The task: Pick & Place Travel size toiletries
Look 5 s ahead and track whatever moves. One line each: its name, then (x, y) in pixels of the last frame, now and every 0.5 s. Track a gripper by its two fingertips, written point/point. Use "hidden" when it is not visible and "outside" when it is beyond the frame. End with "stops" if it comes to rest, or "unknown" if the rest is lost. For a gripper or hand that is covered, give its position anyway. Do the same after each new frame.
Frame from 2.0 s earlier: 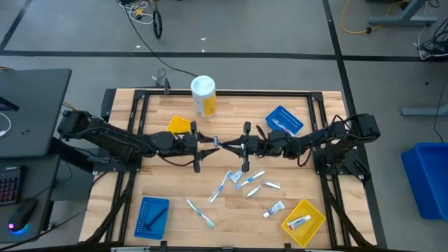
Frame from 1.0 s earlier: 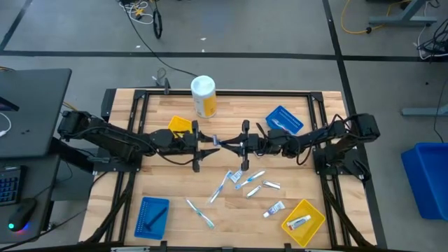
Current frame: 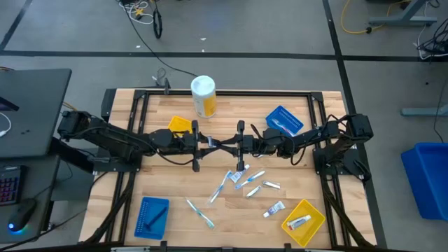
dark disposable razor: (214, 143) (214, 144) (213, 145) (213, 155) (213, 161) hidden hidden hidden hidden hidden (161, 218)
robot's left gripper: (220, 141)/(220, 147) (220, 141)/(220, 148) (220, 142)/(220, 147) (219, 147)/(219, 149) (211, 166)/(211, 168) (181, 196)/(182, 198) (155, 220)/(157, 221) (153, 216)/(156, 219) (156, 216)/(160, 221) (186, 187)/(189, 192) (198, 156)/(201, 160)
robot's right gripper: (217, 147)/(217, 144) (217, 147)/(217, 144) (217, 147)/(217, 144) (218, 154)/(219, 146) (225, 165)/(225, 155) (226, 166)/(226, 157) (222, 164)/(222, 155) (221, 163)/(220, 153) (222, 168)/(220, 159) (228, 172)/(226, 163) (237, 146)/(241, 139)

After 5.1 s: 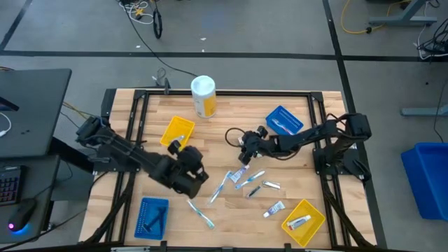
robot's left gripper: (199, 152)/(202, 156) (204, 146)/(207, 150) (204, 146)/(207, 150) (204, 152)/(207, 158) (220, 163)/(221, 173) (221, 164)/(221, 174) (221, 166)/(221, 172) (218, 166)/(218, 169) (188, 146)/(189, 149) (163, 131)/(165, 134) (165, 132)/(167, 134)
robot's right gripper: (239, 146)/(244, 139) (239, 145)/(243, 140) (239, 146)/(241, 143) (228, 159)/(228, 156) (225, 173)/(224, 170) (222, 171)/(221, 168) (222, 170)/(221, 167) (222, 171)/(221, 166) (226, 168)/(226, 158) stops

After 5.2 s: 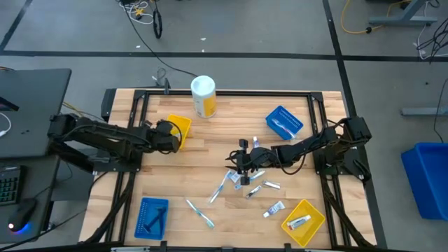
wrapped teal and white toothbrush: (250, 179) (250, 179) (250, 179) (250, 179) (250, 179) (252, 174) (262, 153) (283, 126) (287, 127) stops
robot's left gripper: (167, 131)/(170, 132) (169, 130)/(174, 133) (172, 128)/(178, 132) (176, 127)/(181, 131) stops
robot's right gripper: (226, 166)/(226, 160) (227, 167)/(227, 160) (250, 186)/(247, 179) (254, 181)/(251, 173) (255, 178)/(253, 172) (255, 179)/(254, 177) (268, 153)/(268, 152) (291, 125)/(293, 124) (291, 128)/(293, 127) (287, 127)/(291, 123) (278, 124)/(282, 120)

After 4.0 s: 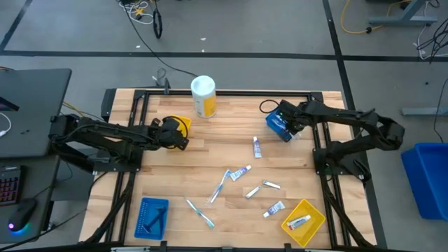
small toothpaste tube: (257, 147) (257, 147) (257, 147) (257, 147) (257, 147) (257, 147) (258, 147) (258, 148) (260, 170) (268, 187) (280, 202)
robot's right gripper: (291, 128)/(293, 127) (287, 127)/(291, 123) (278, 124)/(282, 120) (268, 139)/(271, 136) (258, 142)/(262, 137) (256, 149)/(261, 144) (253, 149)/(257, 145) (254, 148)/(256, 146) (253, 162)/(254, 160) (277, 207)/(275, 204) (303, 225)/(301, 222)

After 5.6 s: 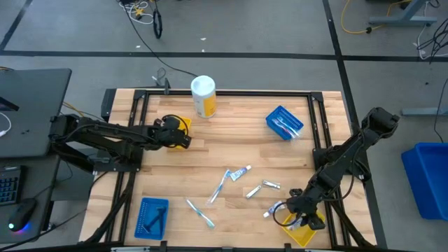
silver nail clipper: (272, 185) hidden hidden (272, 185) hidden hidden hidden hidden (237, 137) stops
robot's left gripper: (180, 126)/(185, 130) (181, 126)/(187, 129) (187, 124)/(192, 127) (192, 128)/(197, 132) (200, 137)/(203, 142) (200, 136)/(203, 141) (200, 136)/(203, 141) (201, 134)/(204, 138) (219, 139)/(220, 145) (238, 143)/(239, 151) (240, 142)/(240, 152)
robot's right gripper: (302, 226)/(298, 219) (305, 235)/(301, 228) (281, 216)/(276, 211) (258, 192)/(256, 185) (257, 180)/(256, 170) (269, 188)/(268, 177) (266, 182)/(266, 178) (243, 164)/(244, 160) (237, 139)/(238, 136) stops

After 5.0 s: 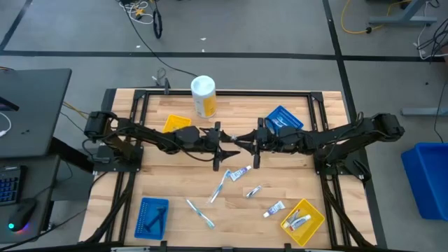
silver nail clipper: (234, 139) (232, 139) (230, 139) hidden hidden hidden hidden hidden hidden (174, 130) (174, 130)
robot's left gripper: (240, 142)/(240, 152) (240, 143)/(240, 149) (239, 142)/(240, 145) (222, 139)/(223, 142) (177, 130)/(180, 132) (170, 133)/(173, 135) (174, 130)/(178, 133) (193, 134)/(197, 138) (218, 162)/(221, 166) (221, 179)/(224, 187) (219, 181)/(221, 186)
robot's right gripper: (234, 141)/(235, 138) (230, 139)/(231, 136) (231, 141)/(232, 136) (240, 145)/(244, 136) (245, 148)/(249, 139) (244, 155)/(246, 148) (247, 169)/(248, 160) (244, 172)/(244, 161) stops

